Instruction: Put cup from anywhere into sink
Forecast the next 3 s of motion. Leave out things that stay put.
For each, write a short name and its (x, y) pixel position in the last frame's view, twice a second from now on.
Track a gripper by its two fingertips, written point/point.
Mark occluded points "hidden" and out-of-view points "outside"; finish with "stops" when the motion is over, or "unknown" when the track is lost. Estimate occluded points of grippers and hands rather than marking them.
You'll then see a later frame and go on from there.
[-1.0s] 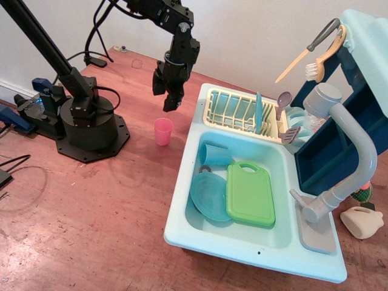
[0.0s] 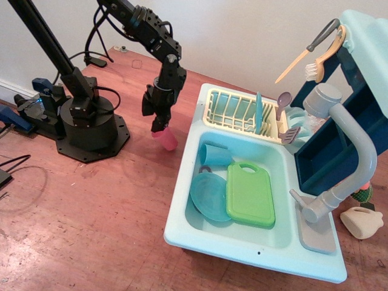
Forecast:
pink plastic cup: (165, 138) (165, 139) (161, 136) (165, 132) (168, 107) (223, 104) (255, 143)
black robot gripper: (146, 115)/(155, 130) (153, 121)/(162, 134) (155, 119)/(160, 130) (158, 120)/(161, 125) (161, 95)/(164, 99) (218, 90)/(221, 94) (250, 127)/(252, 133)

